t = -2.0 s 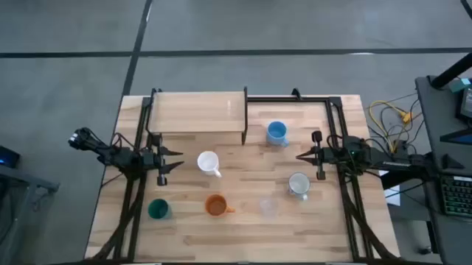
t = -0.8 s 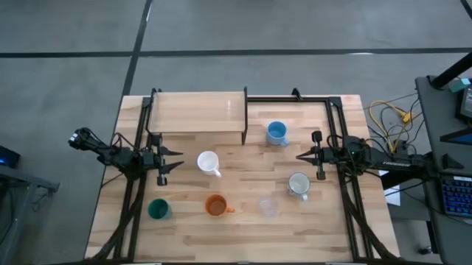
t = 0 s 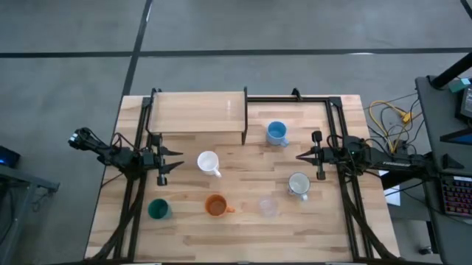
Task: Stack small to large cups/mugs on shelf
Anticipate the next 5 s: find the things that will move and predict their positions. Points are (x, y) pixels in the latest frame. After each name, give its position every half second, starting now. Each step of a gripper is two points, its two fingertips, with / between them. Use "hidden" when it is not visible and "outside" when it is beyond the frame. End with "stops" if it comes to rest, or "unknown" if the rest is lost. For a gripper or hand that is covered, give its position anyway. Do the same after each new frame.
robot's left gripper: (183, 155)/(183, 162) (183, 155)/(183, 162) (183, 155)/(183, 162) (175, 147)/(174, 153) (169, 138)/(168, 143) (169, 136)/(170, 141) stops
robot's right gripper: (296, 157)/(296, 157) (296, 157)/(296, 157) (296, 158)/(296, 158) (297, 153)/(297, 153) (303, 139)/(303, 139) (299, 132)/(299, 132) (286, 138)/(286, 138) (290, 164)/(290, 164) (293, 185)/(293, 185) (291, 192)/(294, 189) (283, 191)/(292, 187)

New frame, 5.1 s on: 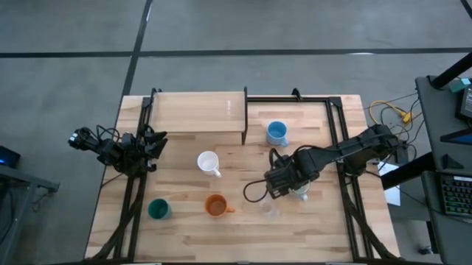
white patterned mug: (299, 185) (299, 185) (299, 185) (299, 185) (299, 185) (300, 180) (287, 164) (265, 151) hidden (227, 110) (222, 111)
robot's right gripper: (282, 189)/(291, 185) (285, 187)/(294, 183) (283, 188)/(292, 185) (285, 188)/(291, 187) (288, 188)/(288, 188) (292, 184)/(292, 183) (282, 171)/(283, 170) (253, 147)/(253, 146) (249, 122)/(249, 122) (232, 117)/(233, 116) (226, 120)/(226, 120)

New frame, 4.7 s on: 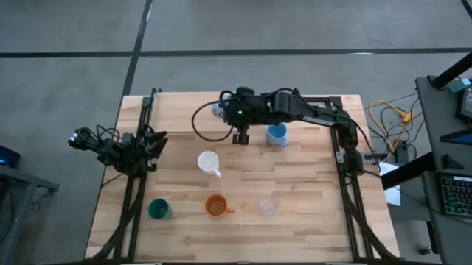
robot's right gripper: (230, 118)/(230, 117) (227, 121)/(227, 121) (228, 123)/(228, 123) (228, 123)/(228, 123) (228, 124)/(229, 123) (228, 124)/(229, 123) (228, 124)/(228, 122) (228, 125)/(228, 121) (227, 125)/(227, 119) (226, 120)/(227, 113) (223, 117)/(224, 109)

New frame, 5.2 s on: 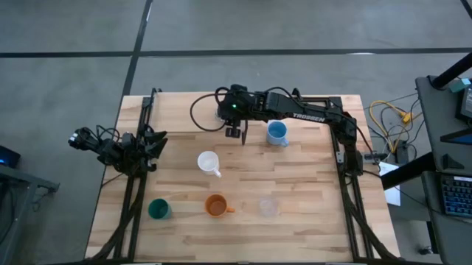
robot's left gripper: (167, 134)/(167, 139) (167, 134)/(167, 139) (167, 134)/(167, 139) (168, 135)/(168, 141) (178, 138)/(178, 144) (194, 131)/(197, 137) (212, 124)/(214, 131) (223, 117)/(224, 123) (222, 109)/(224, 117) stops
robot's right gripper: (222, 116)/(223, 109) (220, 114)/(221, 107) (219, 114)/(221, 107) (227, 128)/(227, 123) (256, 148)/(256, 146) (277, 154)/(277, 152) (288, 156)/(288, 155) stops

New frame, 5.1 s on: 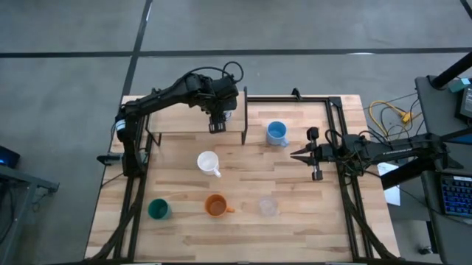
white patterned mug: (221, 107) (220, 107) (213, 106) (196, 102) hidden hidden hidden hidden hidden hidden hidden
robot's left gripper: (223, 108)/(224, 116) (223, 112)/(223, 113) (214, 111)/(214, 111) (194, 106)/(194, 106) (177, 114)/(177, 114) (171, 116)/(171, 116) (173, 117)/(173, 117) (173, 118)/(173, 118) (174, 118)/(174, 118) (172, 115)/(175, 118) (172, 111)/(175, 115)

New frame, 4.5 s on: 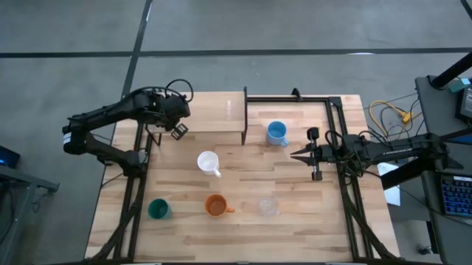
robot's left gripper: (172, 115)/(175, 118) (172, 111)/(175, 115) (179, 118)/(181, 122) (175, 133)/(175, 133) (173, 128)/(173, 128) (172, 124)/(172, 124) (171, 122)/(171, 122) (172, 123)/(172, 123) (176, 123)/(176, 123) (203, 136)/(203, 136) (206, 144)/(206, 144)
robot's right gripper: (290, 156)/(290, 155) (290, 156)/(290, 155) (291, 156)/(290, 154) (291, 156)/(290, 154) (291, 156)/(290, 154) (291, 156)/(290, 154) (291, 156)/(290, 154) (291, 156)/(290, 154) (290, 155)/(290, 154) (287, 149)/(287, 148) (278, 150)/(278, 149)

